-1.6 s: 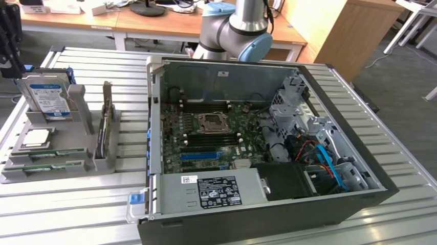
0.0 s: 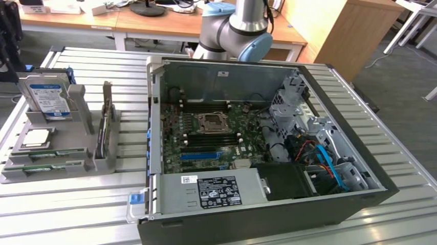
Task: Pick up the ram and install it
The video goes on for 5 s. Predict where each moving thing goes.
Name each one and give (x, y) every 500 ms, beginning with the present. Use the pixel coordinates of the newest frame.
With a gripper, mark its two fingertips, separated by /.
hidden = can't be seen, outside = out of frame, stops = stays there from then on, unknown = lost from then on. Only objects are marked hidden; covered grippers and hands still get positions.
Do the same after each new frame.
black two-finger gripper: (10, 82)/(18, 72) (8, 84)/(16, 73) (6, 85)/(15, 75) (3, 87)/(14, 76) (2, 89)/(13, 78) (2, 89)/(12, 79) (1, 90)/(12, 79) (3, 92)/(13, 81) (4, 94)/(14, 84) (5, 97)/(15, 86) (6, 99)/(17, 88)

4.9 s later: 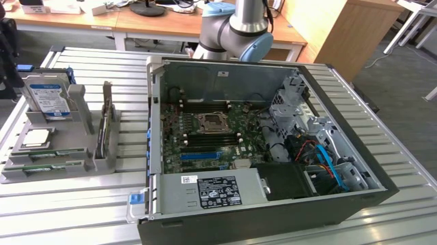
black two-finger gripper: (6, 99)/(16, 88) (8, 101)/(18, 90) (9, 103)/(19, 92) (11, 106)/(21, 94) (13, 108)/(22, 97) (14, 111)/(24, 99) (16, 113)/(26, 102) (18, 116)/(27, 104) (20, 119)/(29, 107) (22, 122)/(30, 110) (24, 126)/(33, 114)

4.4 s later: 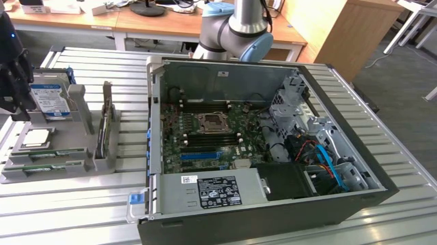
black two-finger gripper: (21, 121)/(30, 110) (24, 125)/(32, 113) (26, 129)/(34, 117) (29, 133)/(36, 121) (30, 135)/(38, 123) (31, 137)/(39, 125) (32, 139)/(40, 127) (34, 141)/(41, 129) (35, 142)/(42, 131) stops

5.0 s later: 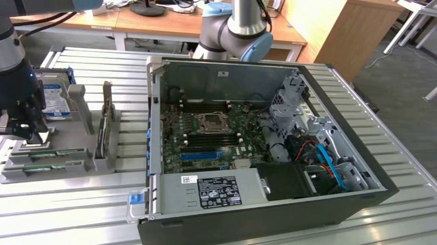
black two-finger gripper: (34, 144)/(41, 133) (33, 147)/(40, 135) (32, 149)/(39, 137) (30, 152)/(37, 140) (29, 155)/(36, 143) (29, 157)/(36, 144) (29, 157)/(36, 145) (30, 159)/(36, 146) (31, 160)/(37, 147) (32, 162)/(39, 149) (33, 163)/(40, 150)

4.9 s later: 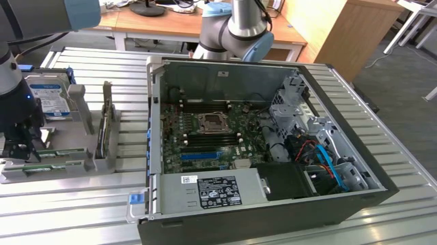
black two-finger gripper: (33, 163)/(40, 150) (34, 164)/(41, 151) (35, 165)/(42, 152) (36, 167)/(43, 154) (37, 168)/(43, 155) (37, 169)/(44, 156) (38, 169)/(44, 157) (38, 170)/(44, 157) stops

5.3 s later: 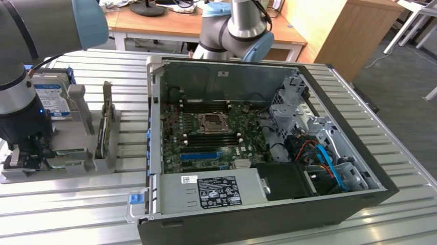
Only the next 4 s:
black two-finger gripper: (43, 171)/(48, 159) (45, 171)/(51, 158) (48, 171)/(53, 158) (50, 171)/(55, 158) stops

